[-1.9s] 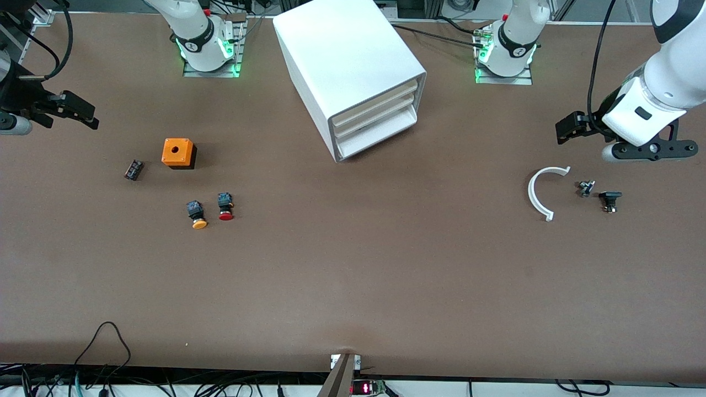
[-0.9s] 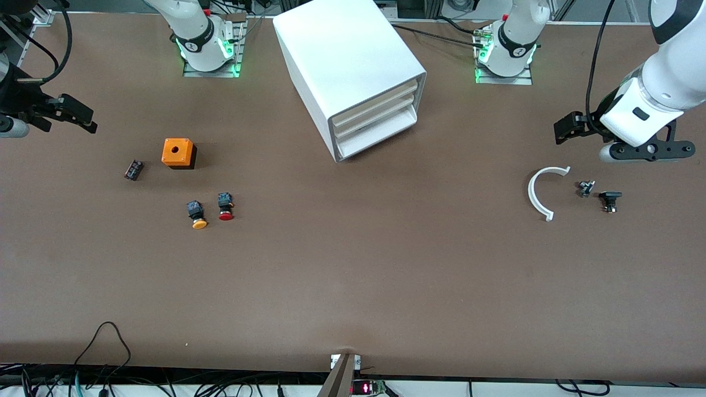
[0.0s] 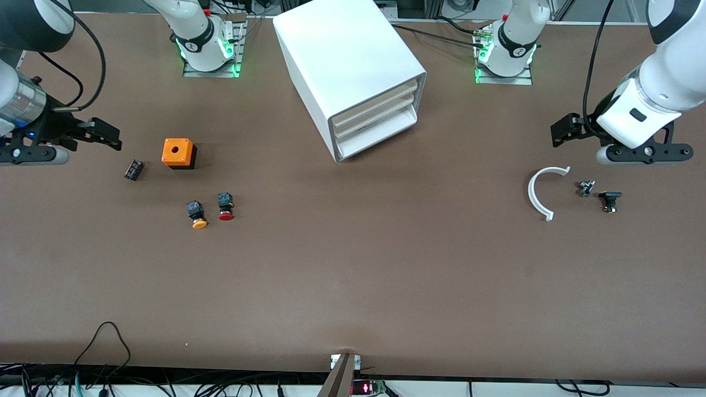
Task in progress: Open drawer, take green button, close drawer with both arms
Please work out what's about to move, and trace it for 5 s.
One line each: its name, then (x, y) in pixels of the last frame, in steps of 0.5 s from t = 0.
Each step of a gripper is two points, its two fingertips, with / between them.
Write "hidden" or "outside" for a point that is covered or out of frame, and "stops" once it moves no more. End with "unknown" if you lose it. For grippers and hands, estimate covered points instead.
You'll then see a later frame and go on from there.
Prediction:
white bottom drawer: (362, 112) (362, 112) (362, 112) (362, 112) (362, 112) (362, 112) (362, 112) (362, 112) (362, 112) (376, 132) (384, 142)
robot's left gripper: (555, 143)/(599, 142) (554, 145)/(598, 145) (552, 146)/(596, 146) (505, 149)/(541, 153) (449, 154)/(479, 160) (419, 146)/(445, 149) (389, 132)/(412, 136) (380, 123)/(401, 129) (387, 124)/(395, 127) (405, 149)/(413, 151) (414, 158)/(421, 160)
robot's right gripper: (78, 148)/(119, 147) (96, 160)/(135, 159) (107, 165)/(145, 162) (118, 172)/(156, 169) (124, 173)/(162, 169) (128, 174)/(166, 170) (129, 177)/(166, 172) (148, 187)/(186, 180) (163, 190)/(199, 182) (180, 192)/(216, 182) (192, 199)/(226, 185)

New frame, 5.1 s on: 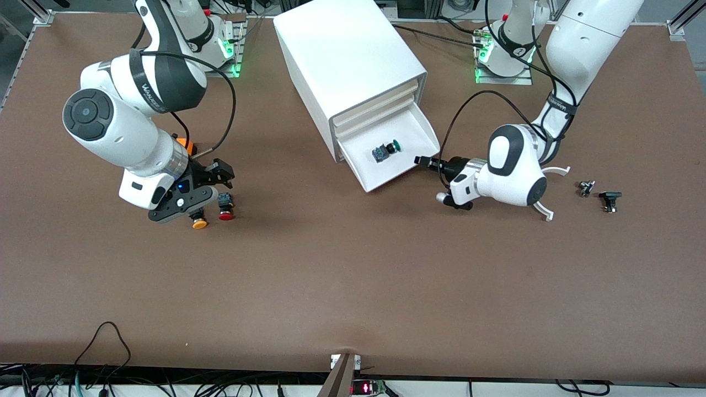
robot's left gripper: (415, 160)/(423, 163) (444, 185)/(466, 194) (504, 190)/(535, 206) (583, 121)/(627, 131) (578, 128)/(621, 137) (590, 138)/(632, 145) stops
robot's right gripper: (193, 200)/(227, 186) (228, 202)/(261, 183) (288, 192)/(310, 163) (352, 171)/(364, 139) (370, 176)/(374, 146) (378, 174)/(371, 146) (383, 169)/(372, 143) (381, 171)/(370, 145) stops

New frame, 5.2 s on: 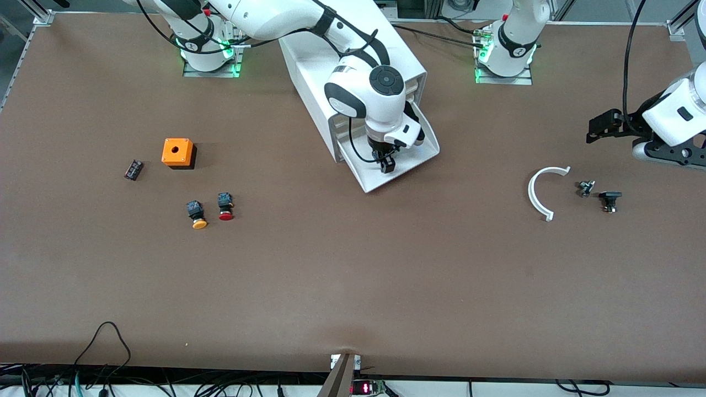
green push button: hidden hidden hidden (391, 160) (382, 183) (336, 220) (294, 235) (266, 229) (260, 224) stops
robot's left gripper: (589, 139)/(632, 146) (589, 139)/(632, 146) (589, 140)/(632, 147) (589, 140)/(631, 147) (589, 140)/(631, 147) (590, 141)/(632, 148) (592, 142)/(634, 148) (596, 145)/(637, 151) (534, 160)/(574, 161) (466, 183)/(501, 177) (437, 198)/(468, 190)
robot's right gripper: (383, 170)/(375, 151) (383, 168)/(377, 155) (384, 168)/(380, 157) (389, 170)/(387, 158) (368, 192)/(371, 180) (316, 226)/(326, 215) (277, 228)/(291, 223) (246, 224)/(260, 222) (246, 215)/(260, 213) (228, 212)/(258, 215) (183, 199)/(216, 206)

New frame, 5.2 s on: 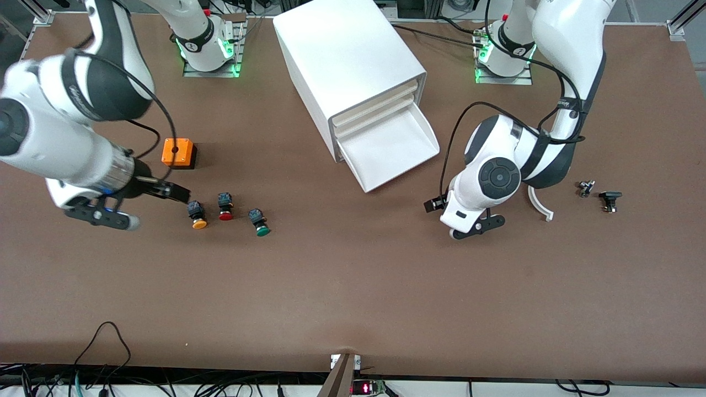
white bottom drawer: (385, 143) (385, 143) (385, 143) (383, 141) (369, 122) (361, 111) stops
robot's left gripper: (433, 206)/(463, 196) (417, 210)/(445, 198) (396, 206)/(421, 194) (379, 187)/(403, 174) (367, 171)/(390, 157) (353, 155)/(377, 142) (352, 157)/(376, 144) (375, 187)/(402, 172) (427, 185)/(461, 172) (512, 165)/(553, 159) (572, 147)/(615, 148)
robot's right gripper: (149, 190)/(184, 199) (78, 173)/(118, 181) (44, 142)/(89, 146) (45, 119)/(88, 122) (44, 118)/(87, 121) (45, 122)/(89, 124) stops

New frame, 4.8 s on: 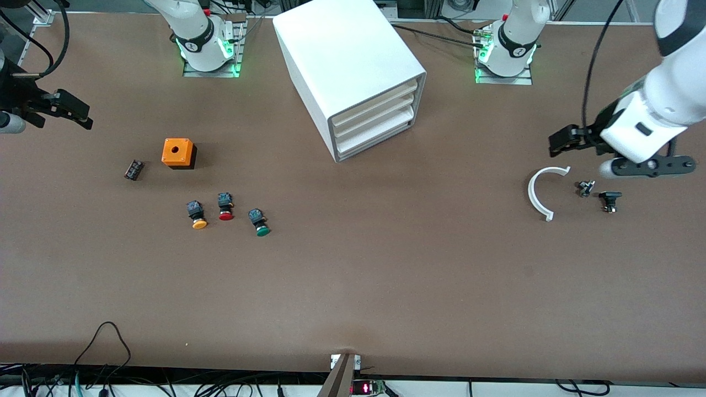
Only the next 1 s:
robot's left gripper: (553, 152)/(596, 151) (577, 147)/(620, 148) (578, 147)/(621, 149)

